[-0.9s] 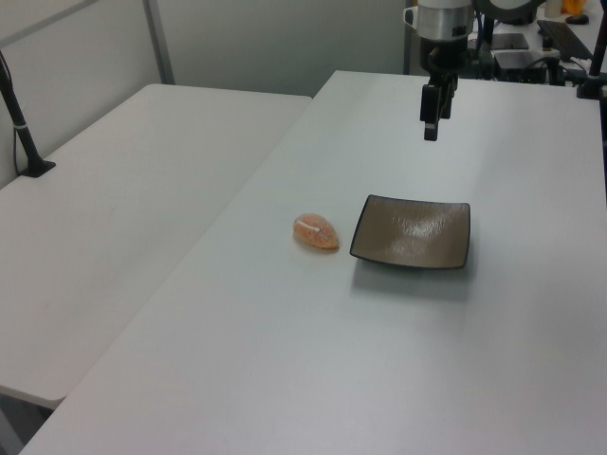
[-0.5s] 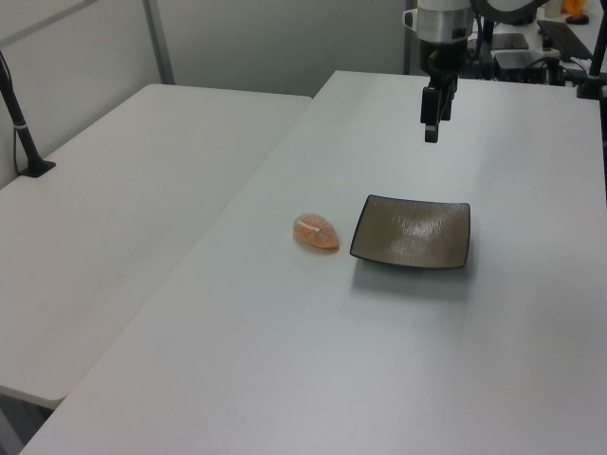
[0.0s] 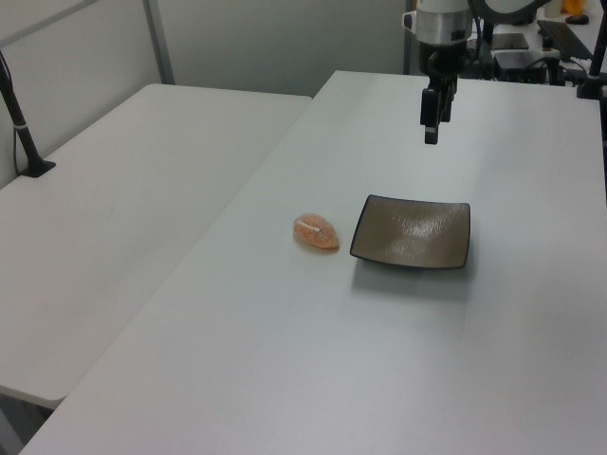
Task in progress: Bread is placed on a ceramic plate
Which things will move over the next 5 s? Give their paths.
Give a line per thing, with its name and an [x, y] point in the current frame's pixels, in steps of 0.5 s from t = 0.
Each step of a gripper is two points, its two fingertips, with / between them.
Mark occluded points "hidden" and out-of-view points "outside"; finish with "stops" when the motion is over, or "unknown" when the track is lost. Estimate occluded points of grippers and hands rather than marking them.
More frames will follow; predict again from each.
bread roll: [316, 231] [316, 231] [316, 231] [316, 231] [316, 231] [316, 231] [316, 233] [320, 226] [317, 199] [344, 161] [389, 180]
gripper: [443, 123]/[431, 143] [424, 125]/[407, 144] [386, 138]/[357, 151] [352, 165]/[322, 178] [340, 184]/[310, 199] [335, 204]/[305, 220] [330, 214]/[300, 230] [318, 223]/[307, 229] [313, 191]/[302, 196] [339, 156]/[328, 160] [386, 178]/[376, 184]

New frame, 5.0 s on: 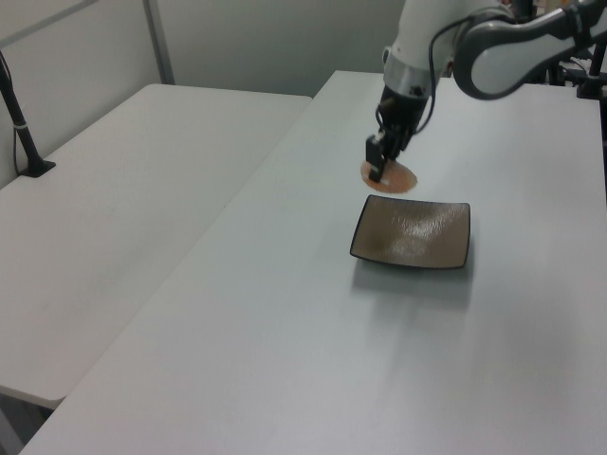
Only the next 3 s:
bread roll: [388, 176] [402, 215] [406, 232] [409, 226] stops
gripper: [383, 173]/[373, 179] [397, 212]/[388, 221] [405, 210]/[383, 231] [398, 198]/[375, 218] [433, 147]/[421, 172] [454, 103]/[442, 124] [456, 98]/[441, 115]

